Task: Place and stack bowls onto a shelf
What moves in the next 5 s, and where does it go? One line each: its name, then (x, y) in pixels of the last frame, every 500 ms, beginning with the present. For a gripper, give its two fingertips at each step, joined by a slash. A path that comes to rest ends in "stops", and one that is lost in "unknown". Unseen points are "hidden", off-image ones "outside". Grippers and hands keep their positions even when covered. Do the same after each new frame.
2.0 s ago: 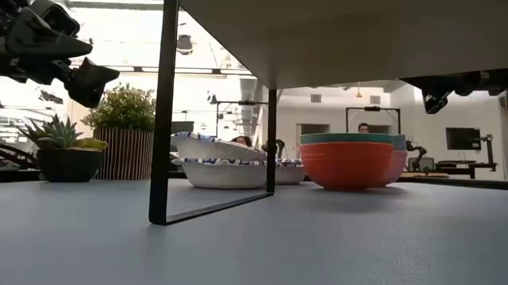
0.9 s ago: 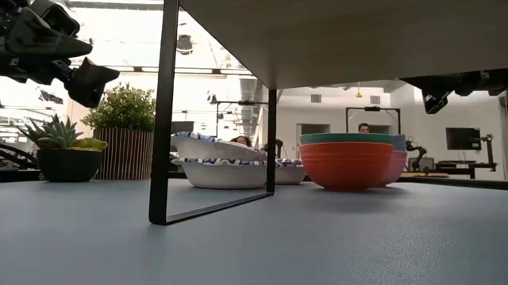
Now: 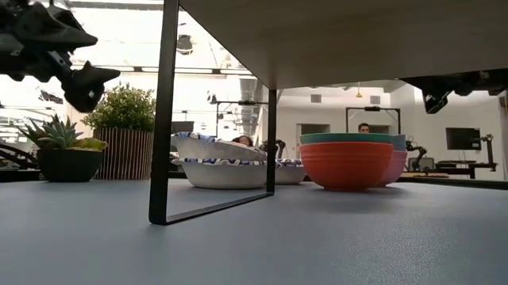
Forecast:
blue bowl: (373, 154) (373, 154) (373, 154) (373, 154) (373, 154) (373, 154) (373, 154) (383, 128) (399, 86) hidden hidden
left gripper: (121, 72)/(98, 40) (123, 51)/(103, 23) (125, 30)/(109, 7) (134, 14)/(124, 0) (144, 17)/(140, 0) (148, 26)/(146, 0) (148, 28)/(148, 0) (148, 29)/(148, 0) (148, 29)/(148, 0) (148, 31)/(150, 2) (148, 34)/(153, 6)
right gripper: (398, 78)/(413, 57) outside outside outside (392, 109)/(402, 108) (390, 126)/(401, 127) (392, 143)/(400, 145) outside outside outside outside

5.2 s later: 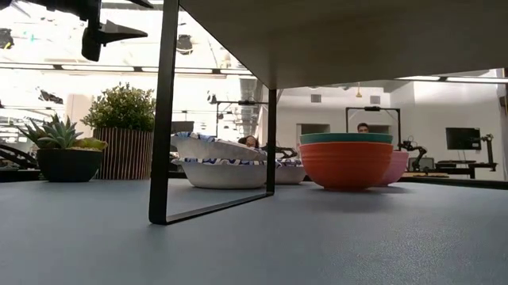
white bowl with blue pattern: (220, 152) (220, 152) (220, 152) (220, 152) (220, 152) (220, 152) (220, 153) (222, 157) (224, 162) stops
left gripper: (148, 35)/(154, 8) (151, 30)/(149, 2) (170, 28)/(165, 0) outside outside outside outside outside outside outside outside
right gripper: outside outside outside outside outside (196, 83)/(188, 77) (184, 89)/(179, 84) (190, 114)/(184, 110) (196, 138)/(189, 135) (235, 137)/(225, 135) (269, 142)/(258, 140)

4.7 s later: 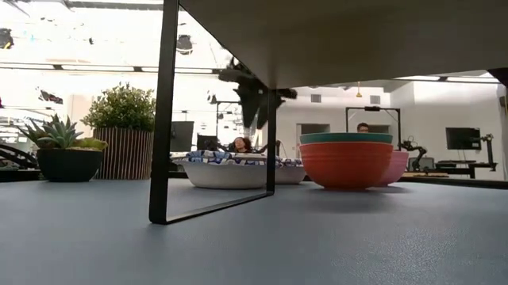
white bowl with blue pattern: (225, 164) (225, 162) (225, 164) (225, 163) (220, 142) hidden hidden hidden hidden hidden hidden
right gripper: (260, 130)/(247, 128) (275, 150)/(266, 149) (279, 160)/(273, 159) (278, 159)/(272, 158) (261, 131)/(257, 130) outside outside outside outside outside outside

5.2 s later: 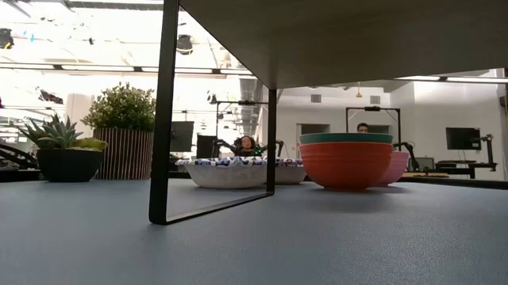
white bowl with blue pattern: (229, 173) (229, 173) (229, 173) (229, 173) (229, 173) (227, 172) (228, 172) (229, 173) (228, 171) (225, 163) (212, 146)
right gripper: outside outside (275, 118)/(263, 112) (274, 137)/(265, 134) (272, 157)/(267, 156) (270, 153)/(265, 152) (267, 133)/(260, 133) (277, 139)/(265, 137) (282, 165)/(268, 163) (273, 161)/(267, 159) (252, 139)/(248, 138)

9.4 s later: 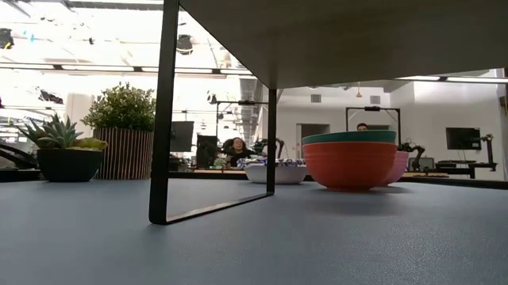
right gripper: outside outside outside outside outside outside outside outside (264, 147)/(255, 148) (266, 154)/(258, 155) (268, 162)/(261, 162)

